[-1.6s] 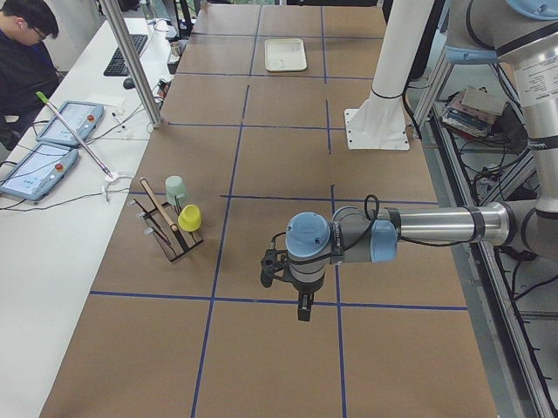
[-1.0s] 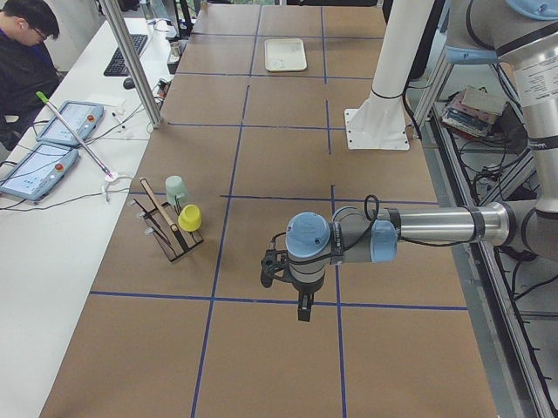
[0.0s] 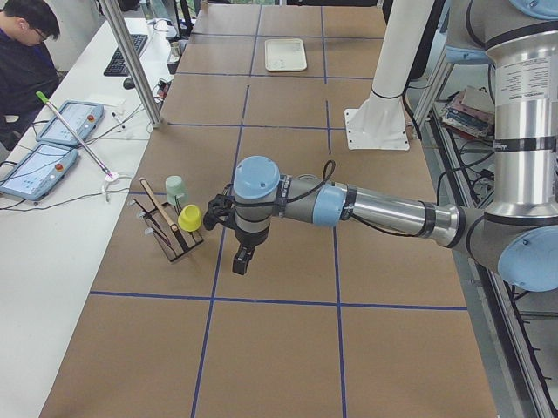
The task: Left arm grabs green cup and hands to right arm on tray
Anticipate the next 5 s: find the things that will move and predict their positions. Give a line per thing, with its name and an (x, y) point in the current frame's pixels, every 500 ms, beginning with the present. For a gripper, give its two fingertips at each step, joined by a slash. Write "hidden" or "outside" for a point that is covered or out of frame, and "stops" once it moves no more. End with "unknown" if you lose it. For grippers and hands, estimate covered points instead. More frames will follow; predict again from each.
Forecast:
pale green cup: (176, 189) (176, 189) (176, 189) (176, 189) (176, 189) (176, 189) (176, 188) (176, 186) (175, 184) (186, 171) (198, 156)
robot's left gripper: (242, 270)/(255, 242) (203, 220)/(215, 194) (180, 186)/(190, 165) (171, 184)/(181, 166) (174, 189)/(183, 173) (170, 196)/(180, 181) (169, 196)/(179, 181) (169, 194)/(179, 179) (170, 189)/(176, 178) (175, 160)/(181, 148) (195, 147)/(198, 133)

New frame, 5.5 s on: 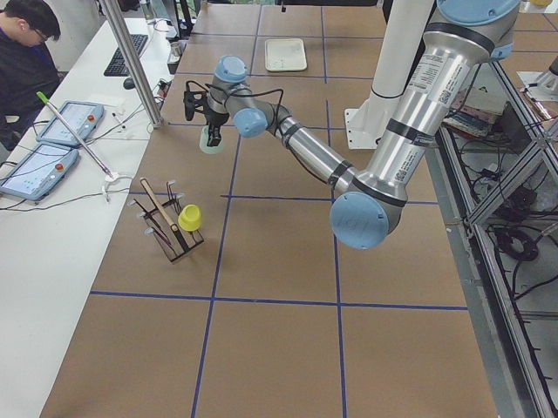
pale green cup: (211, 140) hidden hidden hidden hidden (295, 67) stops
robot's left gripper: (210, 145)/(209, 130) (231, 133)/(227, 117) (251, 116)/(247, 100) (267, 103)/(264, 87) (281, 87)/(277, 71) (293, 81)/(289, 67) stops
robot's right gripper: (283, 15)/(279, 9) (271, 29)/(269, 26) (267, 42)/(266, 45) (273, 43)/(273, 55) (284, 37)/(284, 55) (290, 37)/(289, 58) (289, 39)/(289, 61) (290, 43)/(290, 64) (289, 45)/(289, 66) (288, 48)/(289, 69) (288, 56)/(289, 67)

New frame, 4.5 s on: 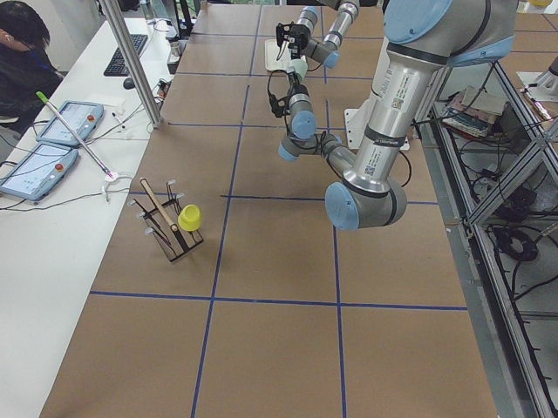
pale green cup: (297, 68) (297, 68) (297, 68) (297, 68) (296, 71) (295, 73) (288, 78) (282, 81) (277, 73) (274, 61) (276, 35)
robot's left gripper: (296, 82)/(291, 68) (296, 81)/(291, 68) (296, 82)/(291, 68) (296, 82)/(292, 68) (296, 84)/(291, 67) (283, 88)/(276, 68) (251, 114)/(241, 94) (240, 145)/(234, 126) (240, 164)/(241, 148) (238, 202)/(245, 185) (245, 260)/(256, 236)
robot's right gripper: (288, 48)/(289, 69) (288, 56)/(289, 67) (289, 60)/(290, 65) (290, 61)/(290, 65) (290, 65)/(290, 66) (290, 66)/(290, 67) (287, 71)/(288, 71) (276, 79)/(276, 79) (275, 80)/(275, 80) (270, 65)/(270, 64) (273, 35)/(273, 35)

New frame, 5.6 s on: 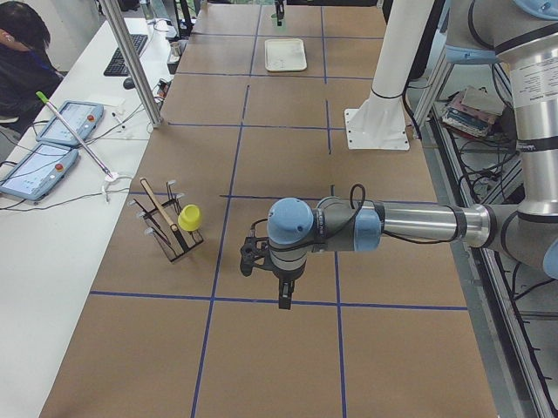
pale green cup: (279, 23) (278, 37) (280, 41) (281, 44) stops
robot's left gripper: (285, 301)/(289, 269) (287, 303)/(290, 270) (286, 302)/(289, 270) (286, 302)/(289, 270) (285, 302)/(289, 270) (286, 303)/(289, 271) (288, 307)/(291, 274) (291, 310)/(293, 277) (292, 311)/(293, 278) (295, 313)/(296, 280) (296, 314)/(297, 281)
robot's right gripper: (279, 29)/(279, 28) (277, 42)/(277, 42) (282, 53)/(282, 52) (283, 54)/(283, 50) (284, 46)/(283, 38) (288, 24)/(284, 15) (296, 10)/(292, 3) (300, 9)/(298, 3) stops

